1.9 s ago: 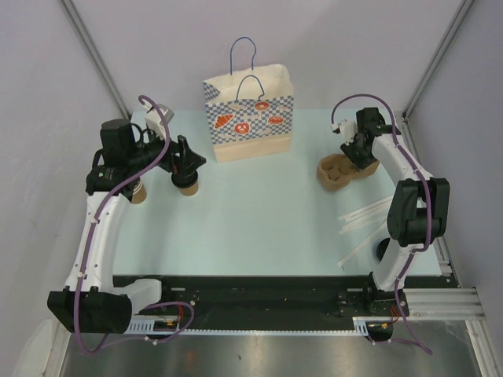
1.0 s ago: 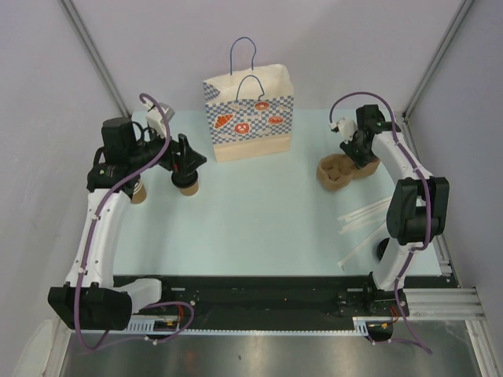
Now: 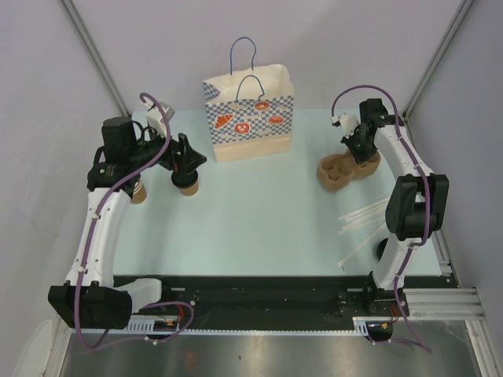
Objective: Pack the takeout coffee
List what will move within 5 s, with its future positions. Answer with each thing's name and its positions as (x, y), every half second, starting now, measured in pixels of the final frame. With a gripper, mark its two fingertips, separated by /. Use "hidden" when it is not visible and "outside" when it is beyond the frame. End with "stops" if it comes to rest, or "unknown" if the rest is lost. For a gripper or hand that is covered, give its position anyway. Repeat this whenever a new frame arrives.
brown pulp cup carrier: (348, 167) (348, 167) (350, 165) (351, 162) (351, 163) (351, 163) (351, 163) (351, 163) (351, 163) (353, 160) (355, 154)
robot's right gripper: (358, 162)/(358, 162) (356, 170)/(366, 160) (358, 172)/(358, 172) (354, 172)/(356, 171) (353, 173)/(356, 171) (352, 174)/(357, 171) (353, 168)/(356, 166) (351, 170)/(356, 167) (353, 169)/(353, 169) (355, 166)/(355, 166) (357, 160)/(357, 160)

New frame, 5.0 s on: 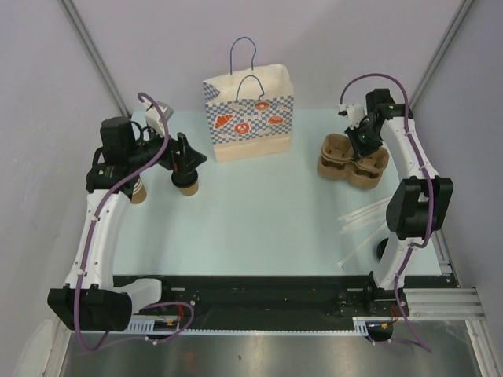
brown pulp cup carrier: (355, 154) (354, 153) (354, 153) (353, 153) (352, 153) (351, 153) (352, 153) (352, 150) (352, 144) (352, 131) (328, 138)
robot's left gripper: (185, 146)/(205, 156) (252, 164)/(264, 187) (308, 170)/(308, 185) (336, 161)/(335, 169) (338, 163)/(337, 169) (338, 162)/(337, 167) (337, 162)/(337, 162) (339, 161)/(339, 161) (339, 166)/(338, 168) (340, 164)/(337, 180) (286, 168)/(288, 191)
robot's right gripper: (357, 159)/(357, 159) (357, 159)/(357, 159) (356, 156)/(356, 156) (356, 157)/(356, 157) (354, 159)/(354, 159) (353, 159)/(353, 159) (353, 157)/(353, 157) (355, 155)/(355, 155) (353, 155)/(353, 155) (354, 137)/(354, 137) (343, 140)/(343, 140)

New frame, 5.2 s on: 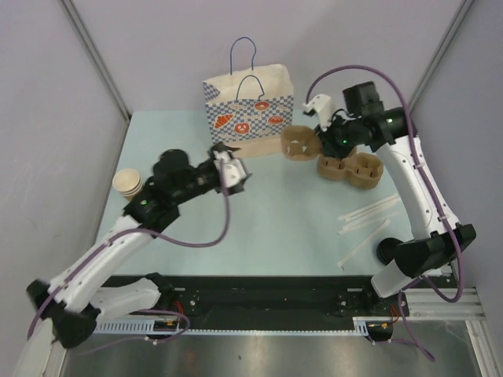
brown pulp cup carrier: (316, 144) (252, 192) (198, 232) (191, 229) stops
blue checkered paper bag: (249, 114) (249, 114) (249, 114) (249, 114) (249, 114) (249, 114) (249, 114) (253, 125) (259, 143) (265, 160) (269, 179)
robot's left gripper: (242, 151)/(253, 174) (148, 141)/(173, 150) (130, 142)/(154, 143) (128, 145)/(151, 145) (132, 149)/(154, 150) (139, 148)/(159, 149) (143, 147)/(161, 149) (146, 152)/(163, 154) (146, 151)/(163, 153) (152, 152)/(169, 155) (178, 164)/(194, 171)
robot's right gripper: (324, 153)/(324, 153) (247, 209)/(247, 209) (209, 231)/(209, 231) (202, 228)/(202, 228) (204, 236)/(199, 216) (243, 128)/(258, 99) (264, 107)/(282, 84) (257, 107)/(265, 97) (259, 94)/(259, 94) (273, 102)/(273, 102) (258, 183)/(259, 181)

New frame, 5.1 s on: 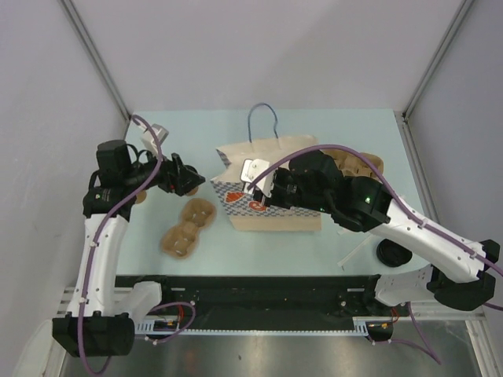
blue checkered paper bag: (270, 185) (283, 194) (283, 194) (288, 192) (294, 191) (299, 189) (292, 181) (288, 187) (287, 190) (275, 203) (263, 218)
robot's left gripper: (188, 170)/(204, 178) (199, 170)/(216, 180) (211, 159)/(229, 173) (199, 161)/(217, 173) (197, 162)/(215, 175) (199, 157)/(216, 169) (212, 135)/(229, 151) (232, 157)/(246, 175) (242, 162)/(245, 166) (237, 161)/(237, 161) (234, 176)/(234, 176)
robot's right gripper: (259, 189)/(261, 180) (281, 171)/(298, 139) (274, 146)/(286, 122) (262, 154)/(266, 129) (268, 152)/(268, 152) (294, 148)/(294, 148) (301, 136)/(301, 136) (302, 142)/(302, 142) (297, 145)/(297, 145) (301, 162)/(305, 164) (289, 147)/(308, 138)

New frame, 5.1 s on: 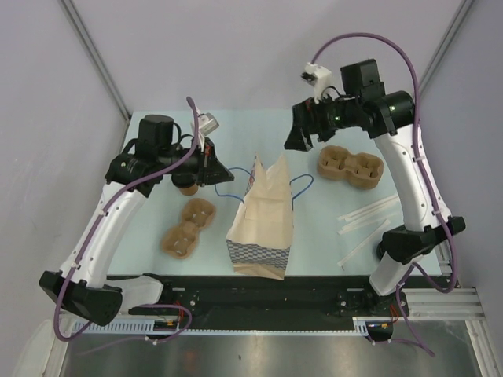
blue checkered paper bag: (262, 219) (262, 219) (261, 221) (261, 217) (261, 212) (261, 209) (259, 208) (259, 206) stops
robot's left gripper: (234, 177)/(234, 177) (227, 191)/(227, 191) (228, 202)/(228, 202) (221, 186)/(233, 195) (189, 163)/(206, 181) (180, 167)/(191, 189) (190, 160)/(199, 190) (172, 135)/(186, 158) (190, 179)/(192, 200) (202, 191)/(199, 205) (204, 200)/(201, 208)
robot's right gripper: (285, 146)/(304, 133) (261, 176)/(268, 149) (271, 182)/(275, 158) (280, 166)/(281, 162) (283, 159)/(283, 159) (281, 157)/(281, 157) (281, 157)/(281, 157) (290, 151)/(290, 151) (287, 151)/(287, 151) stops

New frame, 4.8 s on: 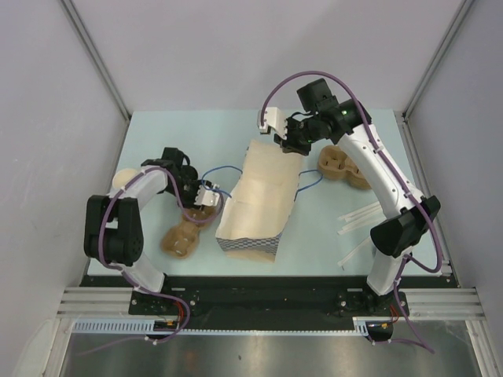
brown pulp cup carrier: (189, 228) (194, 231) (197, 199) (197, 166) (190, 125) (193, 139) (230, 163) (251, 189) (248, 200) (248, 213) (248, 226)
blue checkered paper bag: (260, 203) (260, 203) (265, 203) (261, 216) (256, 211) (255, 207) (254, 207) (253, 207) (252, 207) (251, 210) (251, 213)
robot's left gripper: (205, 196)/(201, 208) (201, 205)/(201, 206) (186, 180)/(186, 180) (173, 152)/(173, 152) (148, 107)/(148, 107) (149, 124)/(149, 124) (201, 138)/(201, 138) (233, 160)/(233, 160) (241, 177)/(241, 177) (249, 202)/(249, 202) (248, 203)/(248, 203)
robot's right gripper: (284, 151)/(284, 151) (283, 152)/(283, 152) (283, 154)/(283, 154) (281, 165)/(281, 165) (279, 163)/(279, 163) (274, 159)/(274, 159) (272, 157)/(272, 157) (270, 157)/(270, 157) (268, 158)/(268, 158) (265, 161)/(265, 161) (264, 162)/(264, 162)

